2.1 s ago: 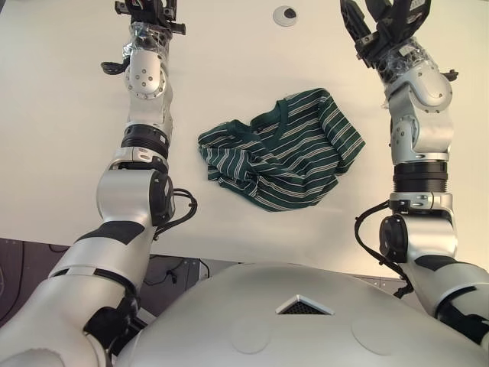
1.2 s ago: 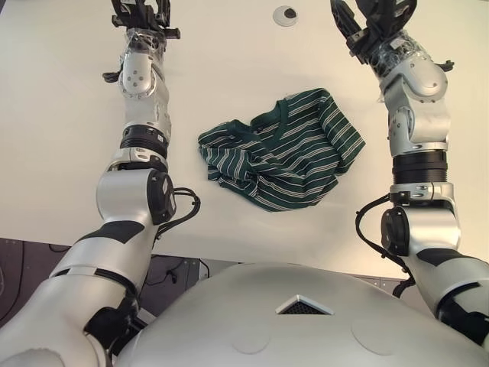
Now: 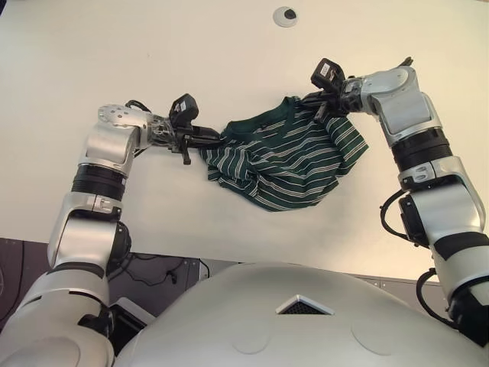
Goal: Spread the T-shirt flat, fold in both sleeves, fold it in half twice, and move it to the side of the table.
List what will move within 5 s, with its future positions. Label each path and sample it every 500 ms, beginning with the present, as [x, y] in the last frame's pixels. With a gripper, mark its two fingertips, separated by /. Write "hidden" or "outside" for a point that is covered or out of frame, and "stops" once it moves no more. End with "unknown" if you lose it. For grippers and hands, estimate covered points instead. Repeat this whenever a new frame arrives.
green striped T-shirt: [284, 153] [267, 79] [262, 21] [260, 52] [259, 106] [258, 161] [269, 110] [276, 109] stops
left gripper: [225, 141]/[224, 138] [212, 9]/[210, 5] outside outside outside [209, 190]/[221, 175] [215, 58]/[214, 54] [160, 106]/[147, 102] [176, 125]/[173, 121] [206, 120]/[204, 116] [226, 120]/[222, 112]
right gripper: [300, 104]/[303, 99] [336, 9]/[338, 4] outside outside outside [335, 140]/[338, 125] [329, 72]/[330, 66] [380, 44]/[394, 43] [384, 44]/[398, 44] [388, 92]/[401, 91] [381, 146]/[390, 143]

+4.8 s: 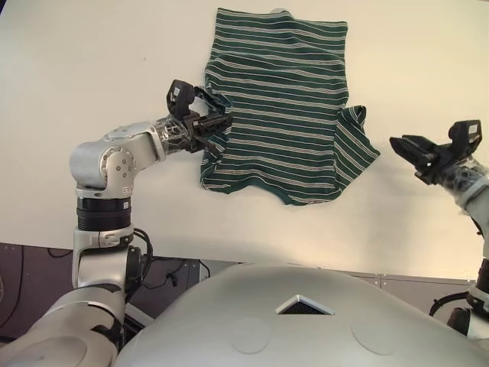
green striped T-shirt: [278, 109] [278, 109] [277, 109] [277, 109] [277, 109] [279, 116] [276, 112] [274, 99] [276, 96] [273, 97] [271, 99]
left gripper: [233, 119]/[232, 115] [215, 121]/[206, 109] [200, 180]/[199, 198] [205, 172]/[205, 188] [212, 168]/[209, 184] [211, 178]/[210, 184] [215, 116]/[213, 112] [224, 59]/[221, 52] [245, 85]/[243, 88] [232, 50]/[228, 48] [229, 109]/[228, 119]
right gripper: [390, 138]/[403, 135] [368, 159]/[371, 154] [333, 151]/[336, 147] [334, 162]/[340, 152] [335, 184]/[332, 198] [323, 206]/[323, 211] [346, 111]/[349, 106] [345, 68]/[349, 62] [329, 89]/[329, 95] [288, 98]/[291, 87] [317, 127]/[312, 135]

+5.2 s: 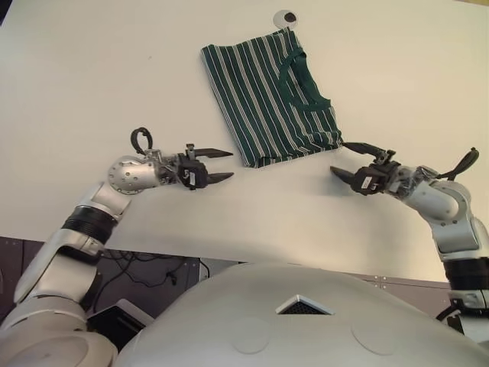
green striped T-shirt: [271, 100] [270, 99] [270, 164] [270, 150] [270, 135] [359, 63] [363, 59] [380, 43] hidden [385, 10] [396, 21]
left gripper: [234, 154]/[235, 174] [258, 149]/[256, 158] [225, 215]/[224, 208] [207, 117]/[201, 112] [189, 20]/[178, 16] [228, 24]/[216, 22] [234, 35]/[222, 34] [245, 41]/[233, 40] [232, 40]/[221, 39] [225, 38]/[213, 37] [222, 39]/[210, 39]
right gripper: [342, 144]/[330, 167] [321, 136]/[320, 148] [333, 216]/[335, 210] [312, 175]/[316, 166] [291, 135]/[296, 122] outside outside outside outside outside outside

